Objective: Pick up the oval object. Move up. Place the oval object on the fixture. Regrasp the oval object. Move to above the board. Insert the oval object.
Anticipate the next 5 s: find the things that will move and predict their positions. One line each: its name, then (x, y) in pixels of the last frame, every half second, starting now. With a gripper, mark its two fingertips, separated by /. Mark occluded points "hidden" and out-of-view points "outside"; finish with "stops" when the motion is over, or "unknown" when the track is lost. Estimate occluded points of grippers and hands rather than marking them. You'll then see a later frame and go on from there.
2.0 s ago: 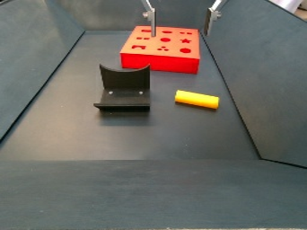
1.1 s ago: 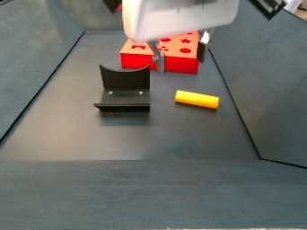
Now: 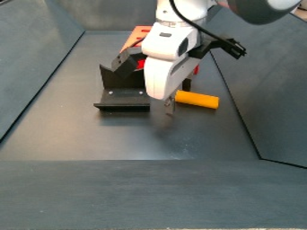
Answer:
gripper: (171, 110)/(185, 92) (180, 107)/(192, 89) (180, 91)/(192, 76) (170, 90)/(187, 77) (184, 91)/(204, 80) (176, 88)/(203, 81) (176, 97)/(204, 91) (184, 94)/(196, 91) (184, 94)/(196, 91) (183, 96)/(195, 93) (180, 92)/(192, 90)

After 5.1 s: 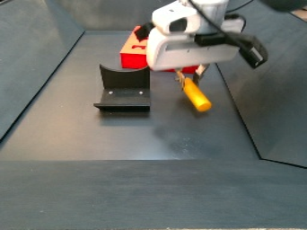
yellow oval peg: (197, 95) (200, 78) (203, 62) (210, 36) (193, 36) (173, 40) (155, 39) (140, 34) (131, 36) (128, 42) (126, 49)
gripper: (180, 90)/(193, 87) (183, 73)/(197, 71) (184, 55)/(199, 53) (188, 32)/(204, 30) (177, 30)/(195, 30) (160, 34)/(178, 35) (146, 36)/(164, 36) (130, 25)/(149, 26) (118, 22)/(137, 23) (114, 20)/(132, 21) (116, 35)/(133, 35)

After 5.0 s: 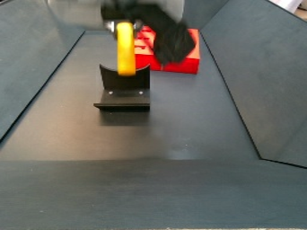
yellow oval peg: (126, 49) (125, 61) (125, 74) (124, 84) stops
gripper: (116, 35)/(133, 35) (116, 65)/(132, 64) (116, 72)/(131, 71) (104, 64)/(139, 63) (99, 38)/(138, 39) (98, 10)/(138, 9) (100, 7)/(140, 4) (100, 10)/(140, 5) (100, 11)/(141, 6) (100, 8)/(142, 5) (100, 6)/(143, 4)

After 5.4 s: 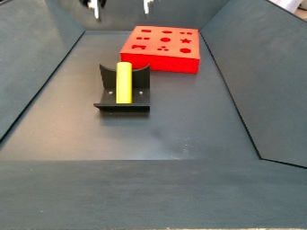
yellow oval peg: (124, 84) (124, 83) (124, 82) (124, 81) (115, 54) (106, 25) (99, 5) hidden hidden hidden hidden
gripper: (103, 20)/(145, 16) (108, 51)/(146, 47) (110, 74)/(144, 71) (116, 73)/(132, 72) (106, 47)/(123, 46) (96, 14)/(116, 14) outside outside outside outside outside

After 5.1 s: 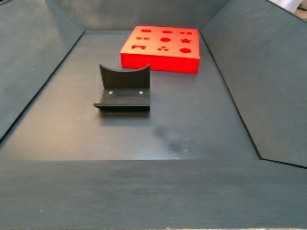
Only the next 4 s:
yellow oval peg: hidden hidden (167, 0) (167, 4) (167, 8) (167, 11) (167, 12) (168, 16) (168, 23)
gripper: outside outside outside outside (161, 3)/(172, 4) (161, 6)/(172, 6) (161, 7)/(172, 8) (162, 11)/(173, 12) (163, 18)/(174, 18)

